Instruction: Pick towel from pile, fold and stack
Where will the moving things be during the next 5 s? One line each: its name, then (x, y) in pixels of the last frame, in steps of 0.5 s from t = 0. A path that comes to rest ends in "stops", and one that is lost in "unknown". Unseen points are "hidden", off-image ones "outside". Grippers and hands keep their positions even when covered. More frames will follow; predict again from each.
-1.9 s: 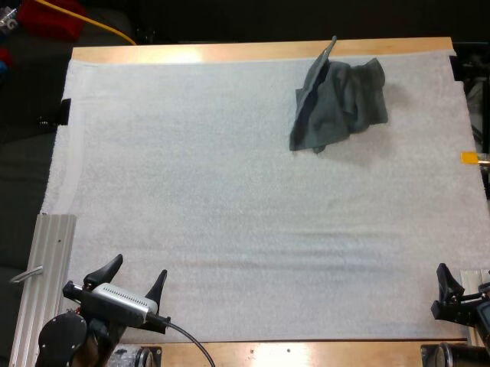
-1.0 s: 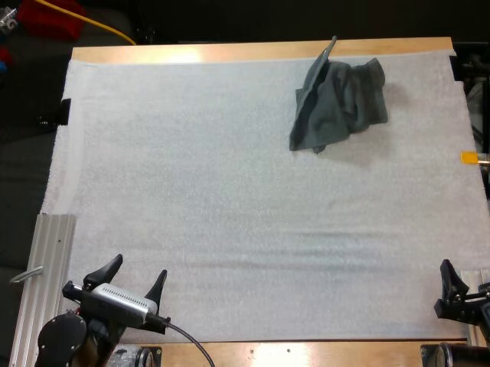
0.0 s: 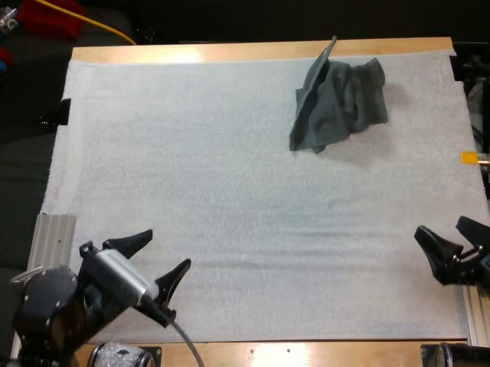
dark grey towel: (322, 104) (322, 104) (322, 104) (322, 104) (322, 104) (322, 104) (322, 104) (323, 99) (318, 103) (346, 128) (305, 163)
robot's left gripper: (162, 257) (179, 236) (193, 228) stops
robot's right gripper: (449, 232) (442, 190) (378, 159) (354, 141) (341, 141) (335, 131) (336, 126) (334, 122) (347, 88) (363, 84) (329, 132)

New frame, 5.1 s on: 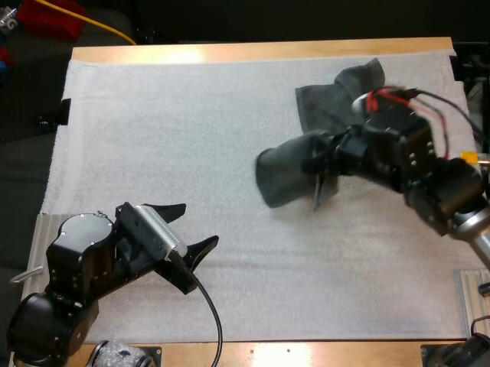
dark grey towel: (297, 170) (296, 190) (289, 200) (256, 215) (235, 228) (228, 239) (225, 243) stops
robot's left gripper: (194, 230) (194, 235) (194, 235) (194, 235) (194, 235) (194, 235) (192, 252) (187, 257) (187, 257) (179, 258) (178, 258)
robot's right gripper: (320, 141) (280, 182) (253, 208) (206, 229) (195, 246) (216, 244) (263, 212) (298, 177) (281, 178) (276, 192) (267, 195)

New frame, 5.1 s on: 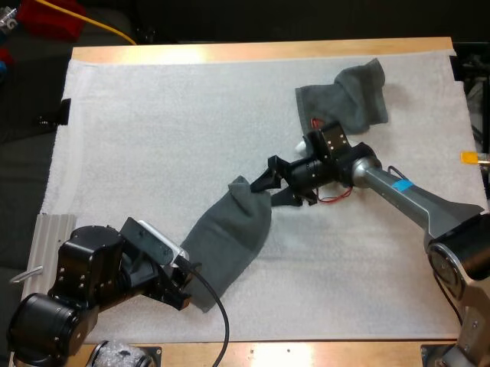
dark grey towel: (224, 243) (223, 243) (227, 239) (240, 205) (250, 174) (260, 161) (281, 165) (294, 191) (292, 211) (292, 230) (275, 233)
robot's right gripper: (266, 192) (264, 190) (263, 177) (270, 134) (260, 106) (265, 92) (293, 95) (277, 177) (269, 286) (266, 306) (214, 285)

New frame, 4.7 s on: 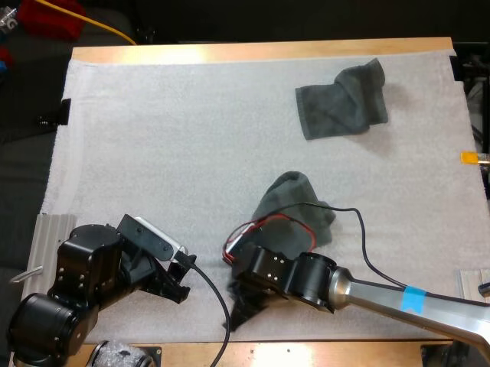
dark grey towel: (283, 230) (269, 236) (264, 236) (262, 236) (262, 236) (262, 236) (262, 236) (262, 235) (262, 235) (264, 234) (271, 232)
robot's right gripper: (239, 296) (212, 282) (234, 265) (291, 233) (312, 248) (312, 245) (307, 248) (305, 244) (305, 247) (306, 247) (302, 208)

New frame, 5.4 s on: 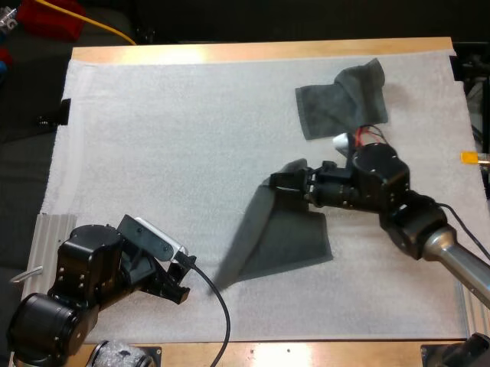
dark grey towel: (273, 229) (267, 222) (264, 222) (264, 222) (264, 222) (264, 222) (265, 222) (268, 222) stops
robot's left gripper: (172, 252) (173, 253) (173, 253) (173, 253) (171, 261) (171, 261) (171, 261) (171, 261) (201, 274) (216, 275) (220, 275)
robot's right gripper: (282, 182) (252, 181) (240, 182) (272, 210) (332, 233) (324, 248) (327, 254) (329, 254) (348, 250) stops

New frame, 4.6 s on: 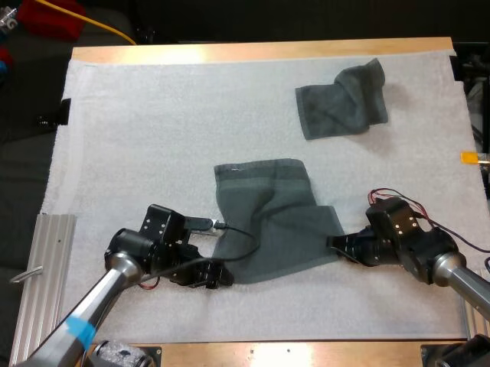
robot's left gripper: (217, 276) (222, 276) (227, 277) (219, 249) (209, 246) (247, 278) (262, 300) (262, 301) (262, 305) (260, 299) (252, 284)
robot's right gripper: (348, 250) (348, 250) (348, 250) (331, 229) (322, 219) (325, 220) stops

